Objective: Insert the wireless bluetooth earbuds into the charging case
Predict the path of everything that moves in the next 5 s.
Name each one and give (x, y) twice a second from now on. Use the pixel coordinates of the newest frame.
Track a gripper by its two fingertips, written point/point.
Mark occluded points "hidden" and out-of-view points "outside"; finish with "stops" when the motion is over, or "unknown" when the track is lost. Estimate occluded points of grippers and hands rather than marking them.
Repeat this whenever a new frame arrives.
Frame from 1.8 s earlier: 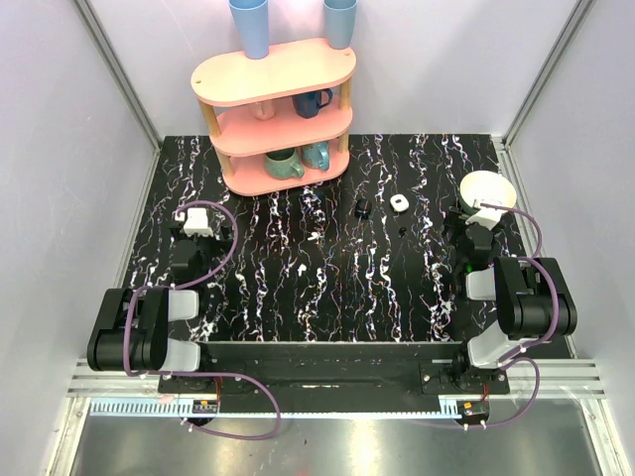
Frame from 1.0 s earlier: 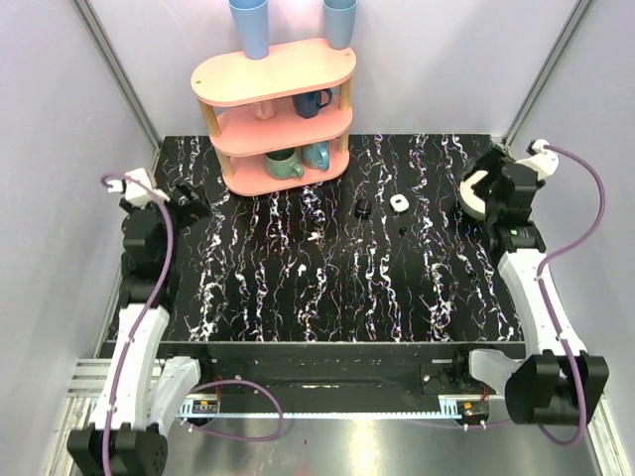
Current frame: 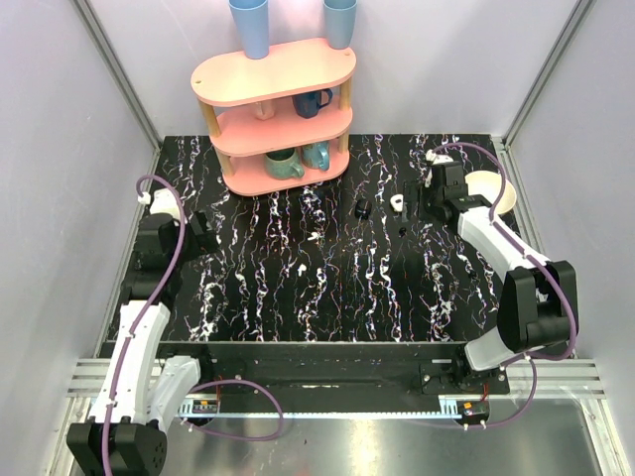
white charging case: (399, 203) (399, 203) (399, 203) (399, 203) (399, 203) hidden (363, 199) (347, 212) (327, 224) (325, 217) (324, 216)
left gripper: (200, 214)/(215, 247) (198, 212)/(213, 245) (194, 212)/(209, 245) (191, 212)/(205, 245) (190, 212)/(205, 245) (207, 209)/(223, 236) (244, 207)/(259, 226) (287, 210)/(298, 224) (316, 213)/(323, 226) stops
right gripper: (407, 188)/(405, 217) (394, 190)/(397, 214) (391, 194)/(398, 215) (391, 192)/(398, 213) (391, 191)/(399, 212) (392, 188)/(401, 207) (375, 189)/(382, 207) (347, 205)/(348, 221) (331, 217)/(327, 231) (331, 211)/(327, 224) (330, 210)/(326, 223)

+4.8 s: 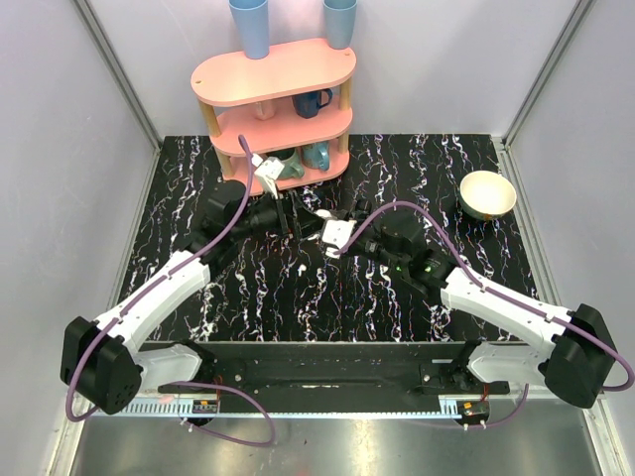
white charging case: (324, 216) (324, 217) (324, 217) (324, 217) (324, 217) (324, 217) (324, 217) (324, 217) (324, 217) (324, 217) (300, 215)
left gripper: (317, 212)/(324, 224) (319, 213)/(326, 224) (320, 213)/(327, 225) (322, 213)/(329, 225) (322, 213)/(329, 225) (322, 213)/(329, 225) (322, 213)/(328, 224) (321, 213)/(327, 224) (322, 213)/(328, 223) (322, 213)/(328, 223) (297, 212)/(305, 222)

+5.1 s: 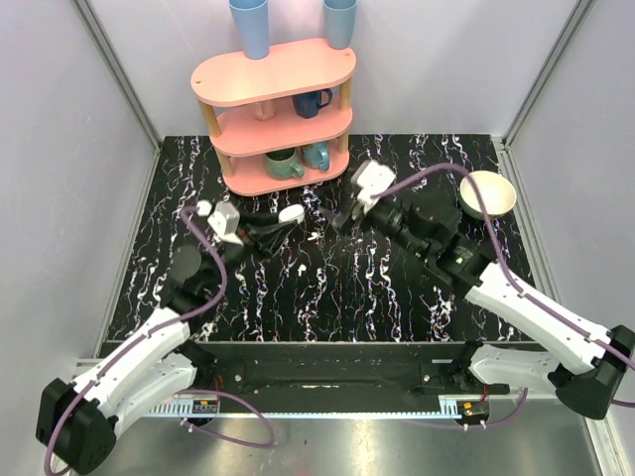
white charging case: (291, 214) (280, 217) (282, 220) (283, 216) (283, 210) (282, 206) (281, 203) (286, 209) stops
left gripper: (288, 212)/(297, 222) (277, 213)/(287, 224) (278, 215)/(287, 227) (279, 211)/(288, 223) (279, 206)/(289, 218) stops
right gripper: (322, 210)/(337, 231) (300, 224)/(323, 239) (290, 227)/(317, 242) (285, 205)/(302, 218) (283, 194)/(294, 207) stops

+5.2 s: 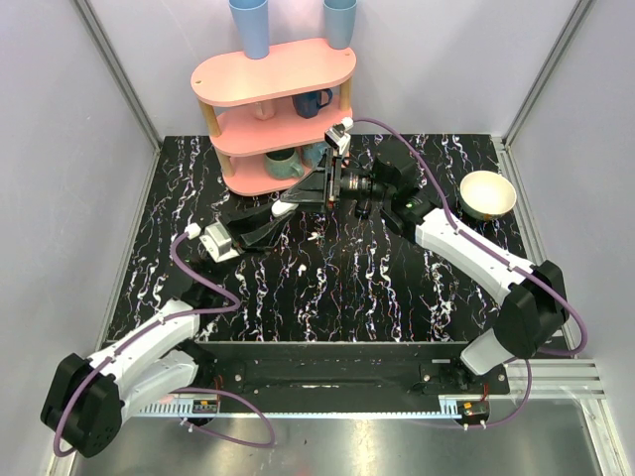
right gripper: (280, 198)/(292, 208) (279, 198)/(292, 206) (300, 199)/(306, 204) (296, 204)/(301, 210) (295, 205)/(300, 211) (293, 207)/(299, 213) (292, 207)/(298, 213) (291, 208)/(297, 213) (289, 209)/(296, 214) (290, 211)/(297, 216) (292, 214)/(300, 221)

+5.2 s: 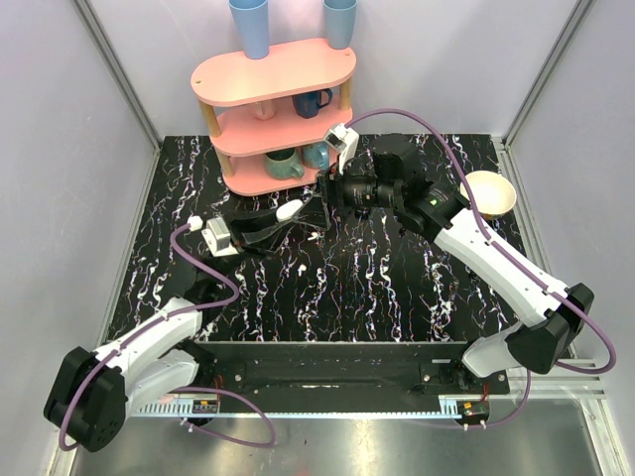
white charging case: (290, 210) (288, 211) (290, 214) (292, 218) (287, 221) (274, 225) (261, 230) stops
left gripper: (285, 206)/(295, 220) (283, 207)/(294, 221) (284, 213)/(297, 226) (284, 221)/(300, 231) (280, 224)/(297, 232) (267, 230)/(284, 236) (254, 236)/(271, 241) stops
right gripper: (293, 216)/(302, 223) (292, 217)/(302, 223) (291, 211)/(300, 217) (290, 204)/(298, 210) (292, 200)/(300, 208) (309, 201)/(315, 214) (325, 202)/(330, 220) (309, 212)/(322, 226) (311, 211)/(327, 223) (317, 203)/(336, 217) (310, 208)/(332, 230)

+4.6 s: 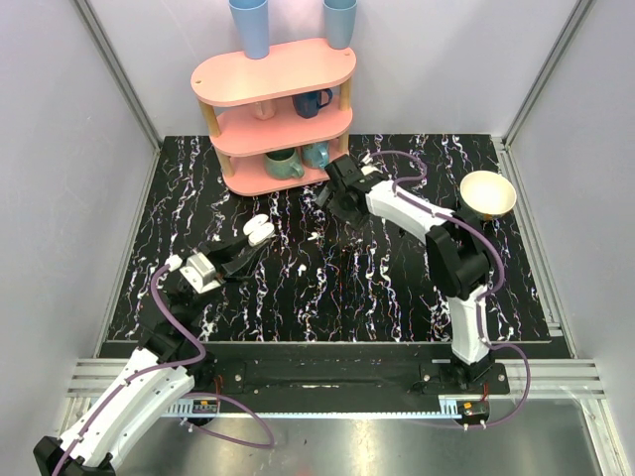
right gripper: (319, 201)/(337, 216) (309, 209)/(331, 232) (306, 215)/(327, 240) (308, 219)/(325, 239) (309, 221)/(324, 238) (309, 221)/(322, 238) (308, 220)/(322, 239) (310, 220)/(323, 239) (314, 223)/(325, 239) (323, 227)/(331, 238) (342, 206)/(349, 217)

